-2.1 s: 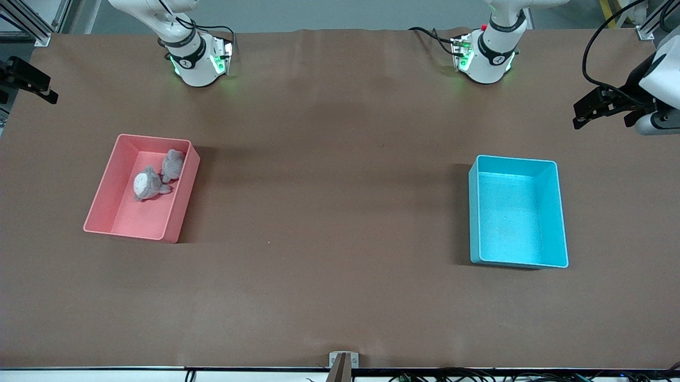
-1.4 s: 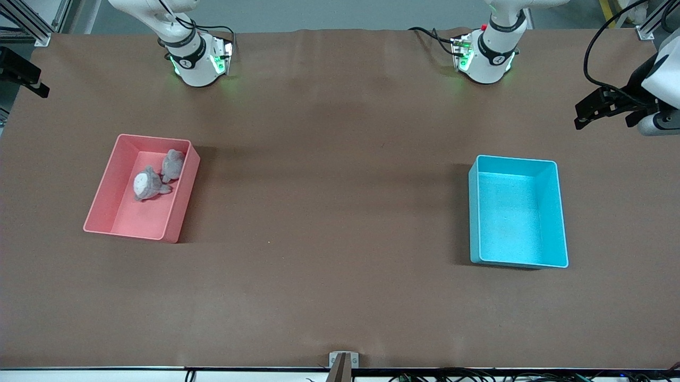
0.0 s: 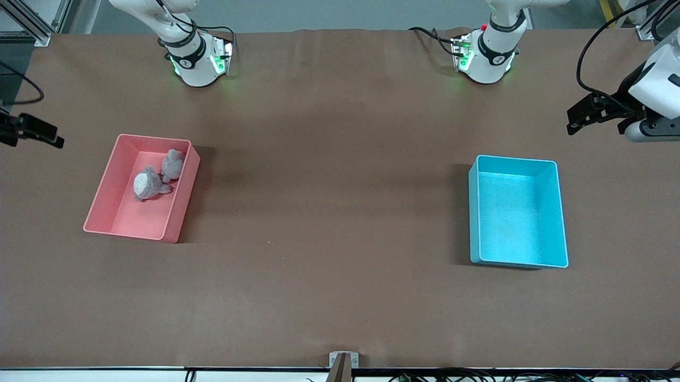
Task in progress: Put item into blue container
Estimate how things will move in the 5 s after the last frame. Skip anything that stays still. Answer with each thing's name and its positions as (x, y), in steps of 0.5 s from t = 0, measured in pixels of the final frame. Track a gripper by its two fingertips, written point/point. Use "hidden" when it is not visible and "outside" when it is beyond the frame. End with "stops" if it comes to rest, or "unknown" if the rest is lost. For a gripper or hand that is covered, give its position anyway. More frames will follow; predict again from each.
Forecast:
grey plush toy with white belly: (150, 185) (150, 185) (150, 185) (150, 185) (150, 185) (130, 182) (169, 178) (250, 186) (280, 196) (277, 202) (277, 202)
robot's left gripper: (572, 131)/(621, 129) (568, 134)/(617, 133) (567, 134)/(616, 133) (566, 134)/(614, 133) (566, 134)/(614, 133) (565, 134)/(614, 133) (564, 134)/(612, 133) stops
robot's right gripper: (19, 142)/(61, 144) (54, 182)/(89, 185) (105, 187)/(133, 191) (127, 181)/(152, 187) (140, 182)/(156, 185) (129, 183)/(139, 184) (149, 173)/(159, 178) (255, 180)/(262, 186) (277, 191)/(283, 196) (260, 190)/(279, 206) (175, 184)/(202, 199)

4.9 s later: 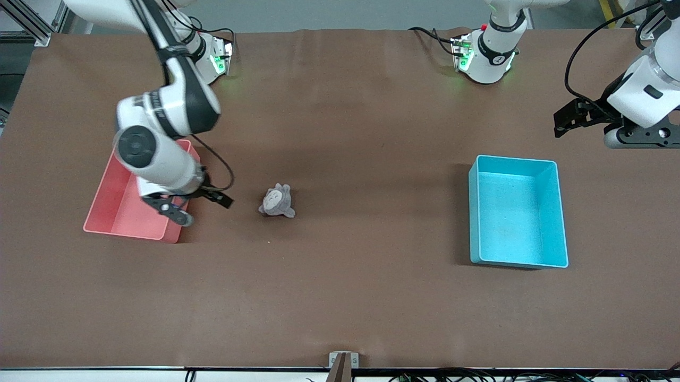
grey plush toy with white belly: (277, 202) (277, 202) (277, 202) (277, 202) (277, 202) (277, 202) (277, 202) (281, 209) (340, 225) (442, 224) (492, 218)
grey plush toy: hidden (172, 164) (172, 164) (172, 164) (170, 164) (166, 164) (147, 166) (168, 177) (226, 191) (284, 197) (315, 197)
robot's left gripper: (558, 133)/(607, 133) (561, 133)/(609, 133) (551, 133)/(598, 134) (442, 166)/(481, 168) (324, 195)/(355, 197) (284, 202)/(309, 204) (274, 200)/(294, 201) (277, 203)/(285, 203) (330, 237)/(336, 235) (447, 224)/(453, 222) (515, 219)/(520, 217)
robot's right gripper: (202, 186)/(228, 202) (136, 169)/(162, 181) (145, 161)/(167, 173) (155, 159)/(176, 172) (163, 163)/(178, 171) (167, 167)/(173, 169) (133, 167)/(139, 169) (159, 176)/(166, 179) (211, 193)/(216, 198) (288, 194)/(292, 199) (323, 197)/(326, 201)

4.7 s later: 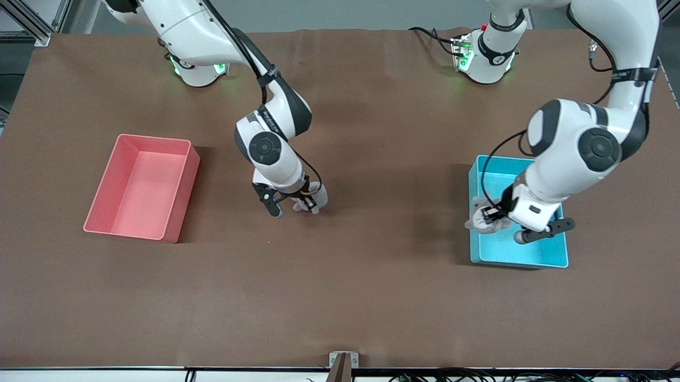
grey plush toy with white belly: (487, 218) (496, 218) (506, 218) (514, 218) stops
grey plush toy: (311, 197) (318, 197) (324, 197) (329, 197) (329, 197) (329, 197) (329, 197) (328, 198) (356, 209) (406, 210) (458, 208)
robot's left gripper: (489, 220)/(495, 218) (517, 219)/(525, 217) (502, 226)/(530, 215) (421, 210)/(449, 195) (359, 201)/(383, 186) (337, 212)/(358, 196) (325, 203)/(343, 188) (329, 198)/(335, 193) (354, 209)/(359, 205) (444, 203)/(449, 202) (514, 199)/(520, 198)
robot's right gripper: (306, 196)/(310, 201) (325, 194)/(330, 201) (310, 194)/(326, 215) (227, 206)/(254, 223) (138, 204)/(171, 210) (99, 189)/(135, 192) (77, 185)/(115, 189) (71, 177)/(110, 180) (55, 178)/(97, 182) (61, 157)/(103, 160) (53, 138)/(96, 141)

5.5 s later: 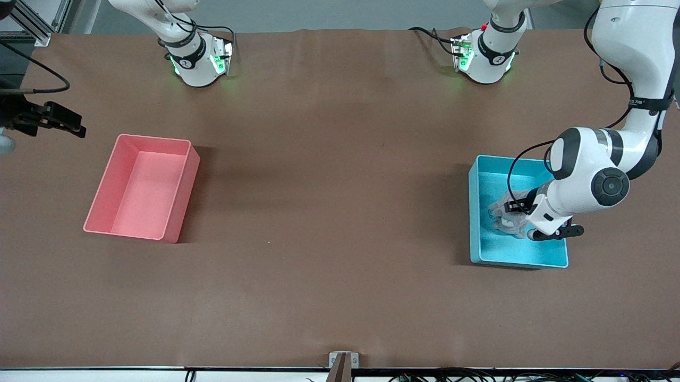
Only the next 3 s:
grey plush toy: (509, 206) (490, 199) stops
robot's left gripper: (515, 206)/(530, 204) (516, 205)/(550, 198) (560, 195)/(602, 186) (577, 152)/(627, 145) (571, 130)/(618, 125) (569, 119)/(618, 114) (571, 121)/(620, 117)
robot's right gripper: (38, 132)/(83, 133) (25, 107)/(72, 107) (23, 105)/(70, 105) (21, 103)/(68, 102) (23, 102)/(69, 102) stops

